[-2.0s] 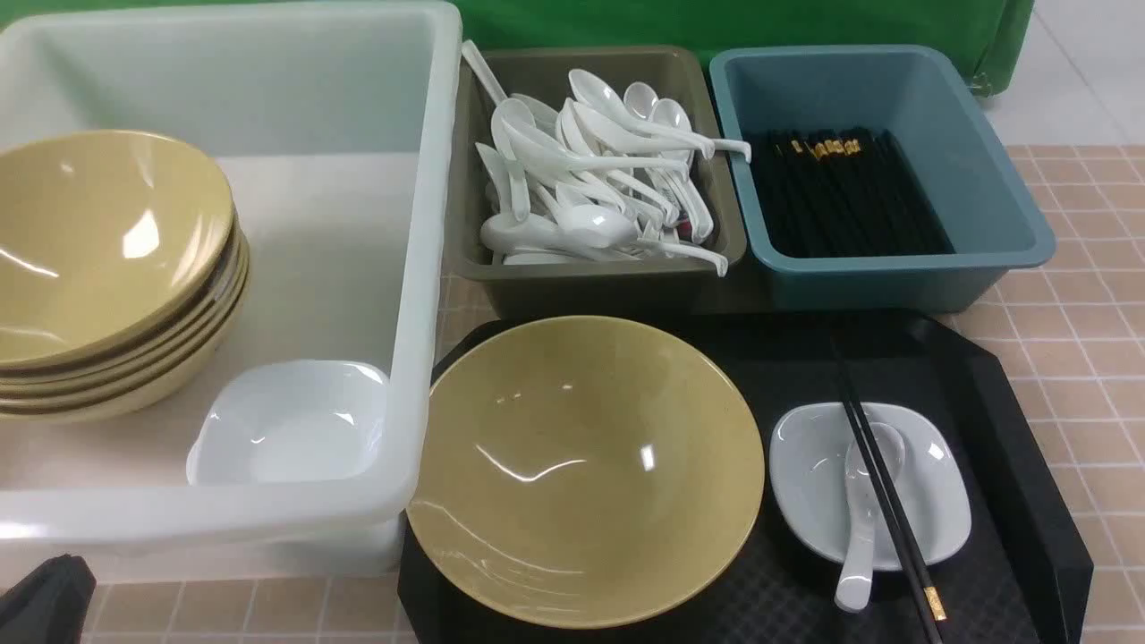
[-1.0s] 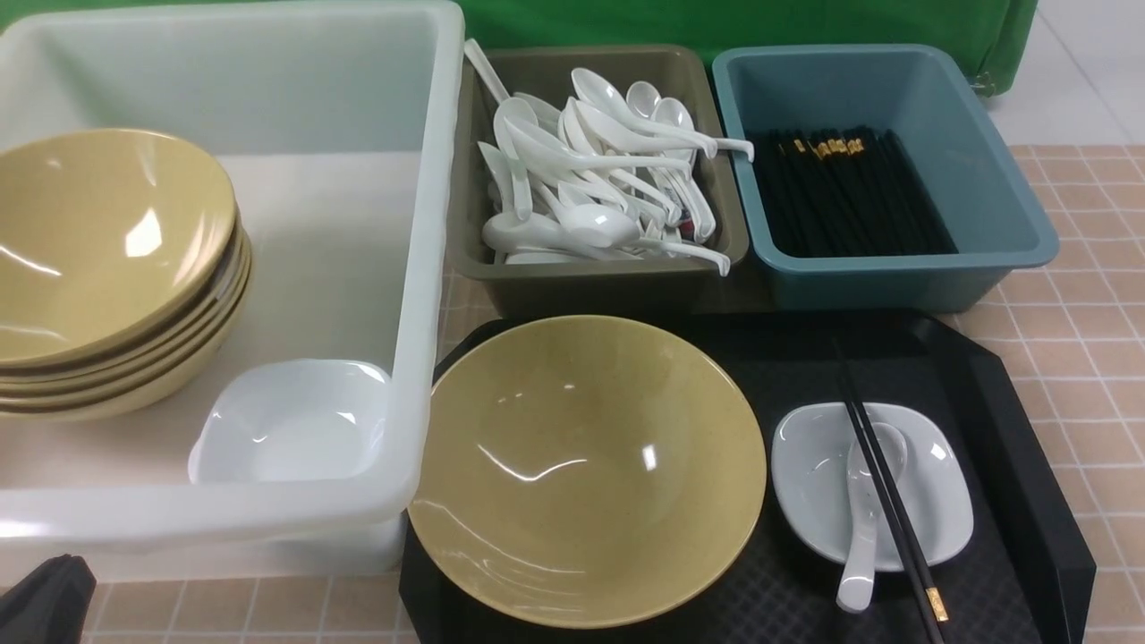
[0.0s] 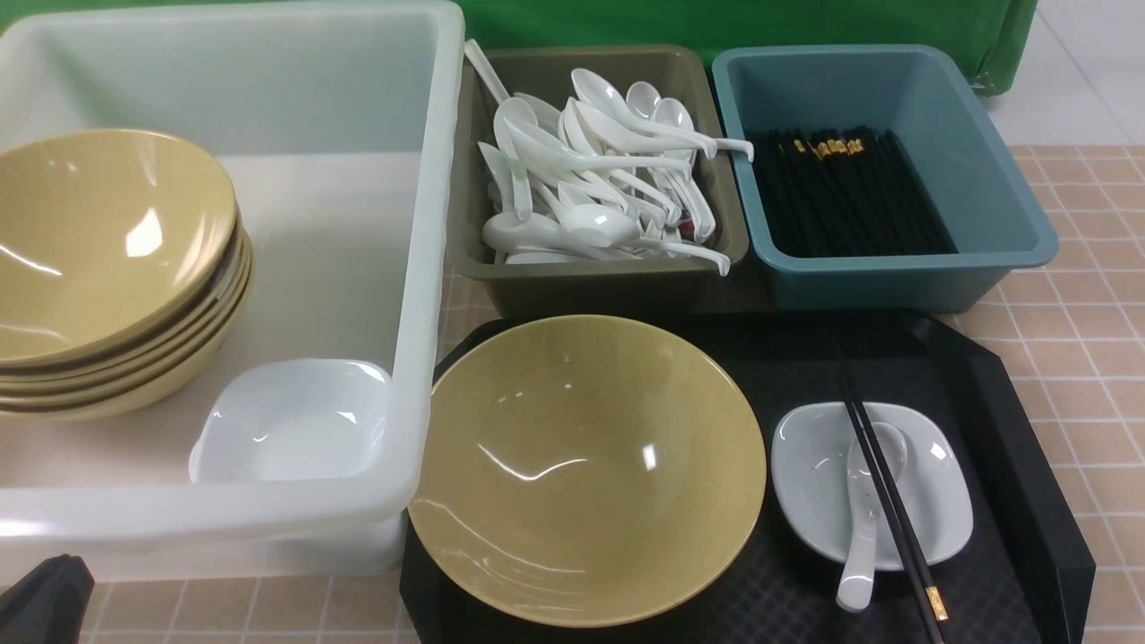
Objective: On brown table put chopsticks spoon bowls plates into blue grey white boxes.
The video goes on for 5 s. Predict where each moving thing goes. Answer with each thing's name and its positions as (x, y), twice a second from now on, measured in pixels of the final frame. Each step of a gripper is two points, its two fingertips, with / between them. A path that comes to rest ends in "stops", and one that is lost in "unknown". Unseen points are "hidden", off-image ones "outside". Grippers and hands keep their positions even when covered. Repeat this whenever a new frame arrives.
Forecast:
black chopsticks with gold bands: (887, 490) (887, 490) (887, 490) (887, 490) (887, 490) (887, 490) (890, 492) (892, 495) (898, 474) (888, 243) (855, 204)
robot's left gripper: (76, 579)/(77, 579) (87, 521)/(87, 521) (53, 483)/(53, 483) (155, 404)/(155, 404) (468, 407)/(468, 408) (545, 408)/(545, 409) (543, 400)/(543, 401) (544, 399)/(544, 399) (542, 402)/(542, 402) (495, 216)/(496, 216) (514, 181)/(515, 181)
robot's right gripper: outside outside outside outside (984, 490)/(989, 485) (904, 528)/(960, 499) (866, 505)/(931, 479) (859, 512)/(920, 490) (878, 502)/(899, 494) (853, 180)/(876, 172) (848, 135)/(881, 132)

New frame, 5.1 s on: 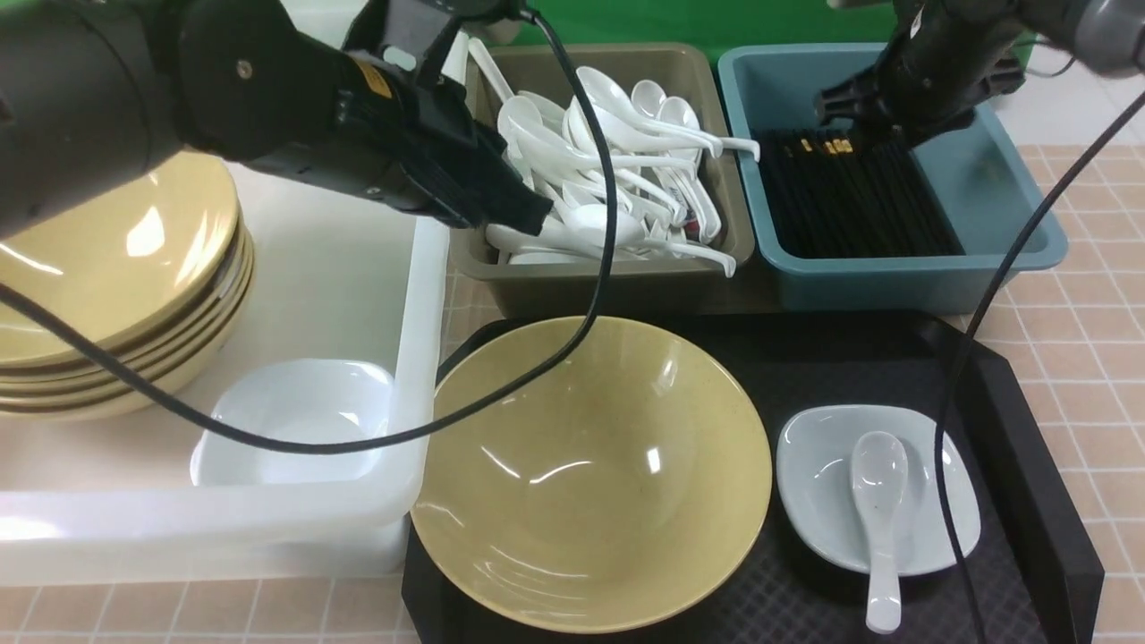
white soup spoon: (880, 526) (883, 525) (885, 525) (888, 524) (891, 520) (886, 517) (886, 521) (863, 494) (749, 345) (635, 195) (598, 161)
robot's left gripper: (509, 186)/(509, 186) (464, 217)/(464, 217) (484, 244)/(485, 245) (490, 246)/(490, 246) (491, 242)/(491, 242) (484, 251)/(484, 251) (484, 246)/(484, 246) (484, 248)/(484, 248) (308, 200)/(308, 200) (415, 208)/(415, 208) (489, 225)/(496, 230)
robot's right gripper: (853, 149)/(900, 142) (858, 319)/(918, 290) (867, 531)/(935, 507) (838, 530)/(901, 508) (861, 504)/(867, 501) (901, 520)/(906, 518) (841, 524)/(906, 502) (855, 529)/(888, 517) (754, 254)/(783, 238) (604, 80)/(651, 64) (672, 71)/(720, 45)

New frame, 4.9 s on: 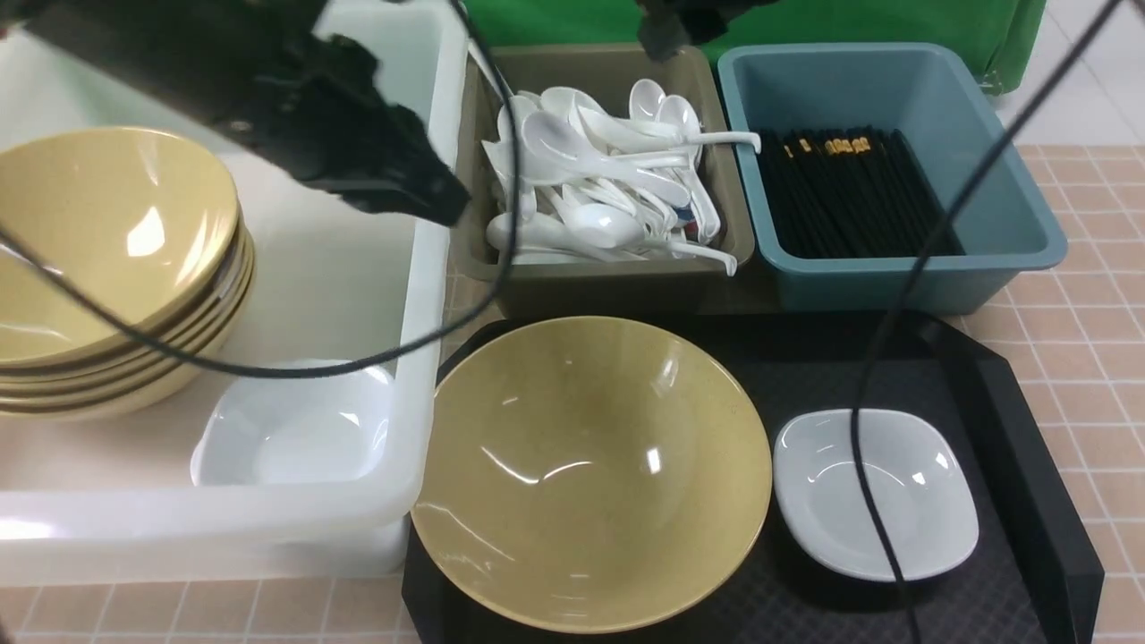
large tan bowl: (587, 472) (587, 472) (587, 472) (374, 311) (161, 150) (64, 195) (56, 229) stops
robot's left gripper: (455, 206)/(457, 207) (518, 280)/(565, 318) (547, 346)/(582, 376) (563, 270)/(563, 271) (49, 65)/(50, 65) outside outside (175, 105)/(234, 95) (677, 313)/(728, 343) (776, 438)/(826, 476) (842, 442)/(848, 448)
robot's right gripper: (644, 51)/(701, 23) (843, 265)/(858, 251) (852, 283)/(866, 269) (811, 193)/(816, 186) (628, 93)/(631, 86) (620, 132)/(623, 125) (648, 126)/(651, 119) (820, 145)/(826, 139) (1031, 337)/(1037, 330) (1075, 374)/(1082, 367) (1057, 350)/(1064, 343)

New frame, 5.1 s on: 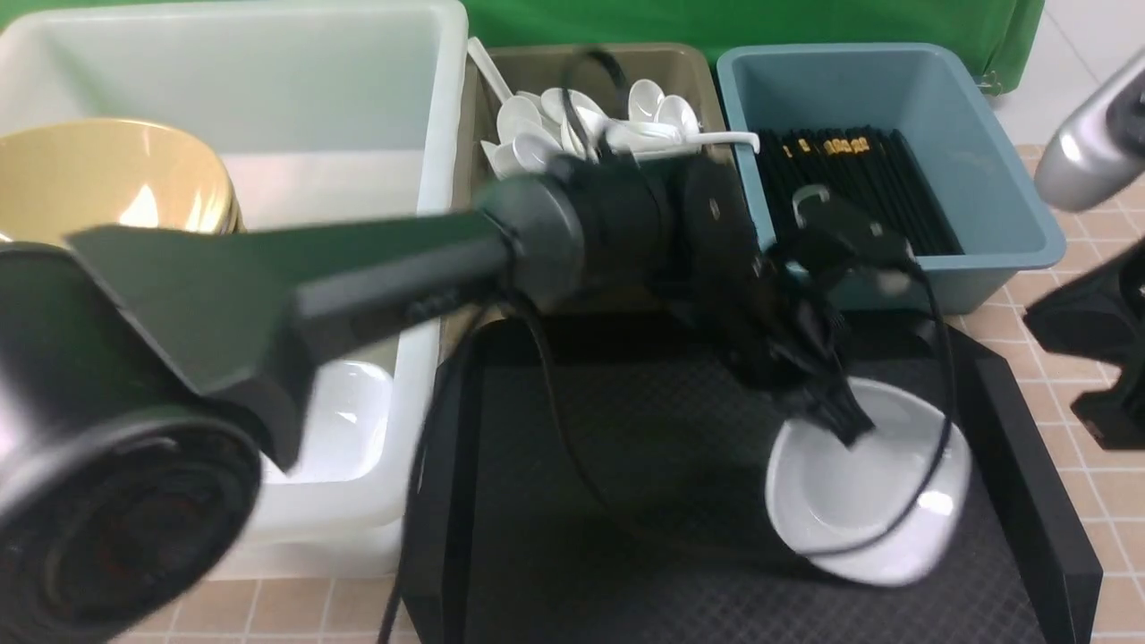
small white square dish: (868, 481) (504, 365) (265, 316) (278, 399) (276, 403) (280, 410) (285, 417) (289, 425) stops
robot's left gripper: (840, 416)/(842, 417) (465, 141)/(466, 142) (154, 259)/(154, 259) (231, 352)/(232, 353) (235, 336)/(261, 346) (188, 212)/(243, 219) (21, 237)/(21, 237) outside outside outside outside
robot's right gripper: (1046, 333)/(1053, 326) (764, 276)/(768, 267) (579, 321)/(583, 310) (587, 314)/(591, 301) (595, 326)/(599, 311) (645, 317)/(650, 301) (784, 279)/(794, 261) (918, 307)/(931, 286) (903, 330)/(917, 308) (903, 338)/(920, 313) outside

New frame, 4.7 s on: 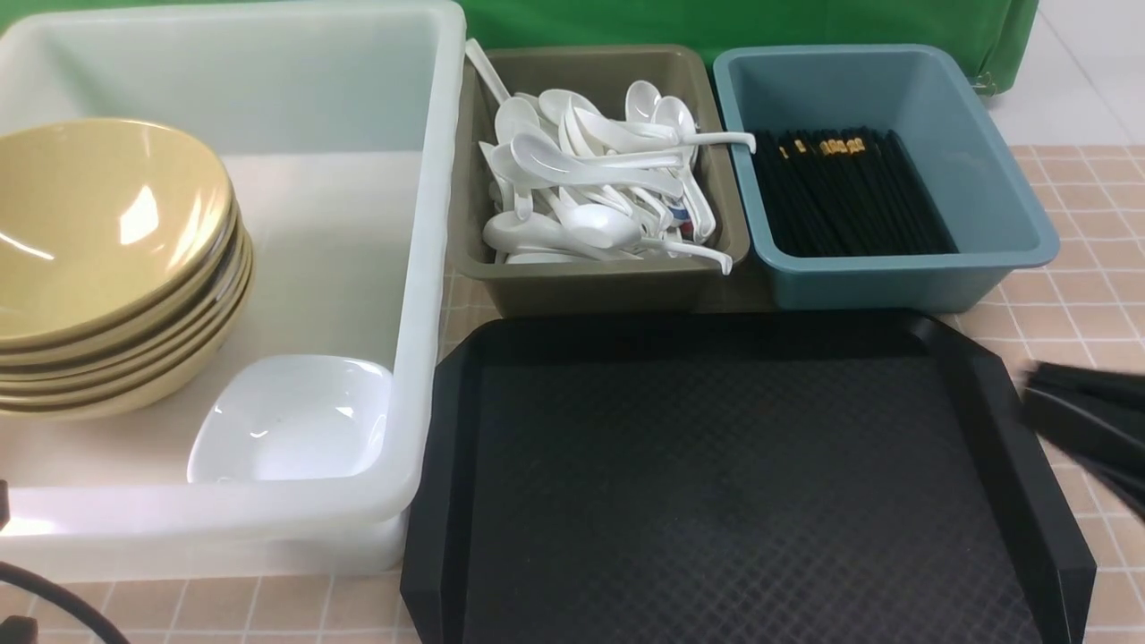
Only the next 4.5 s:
robot's left gripper: outside outside outside outside outside (23, 481)/(24, 481) (90, 580)/(91, 580) stops
robot's right gripper: (1010, 392)/(1015, 385) outside outside outside outside stops

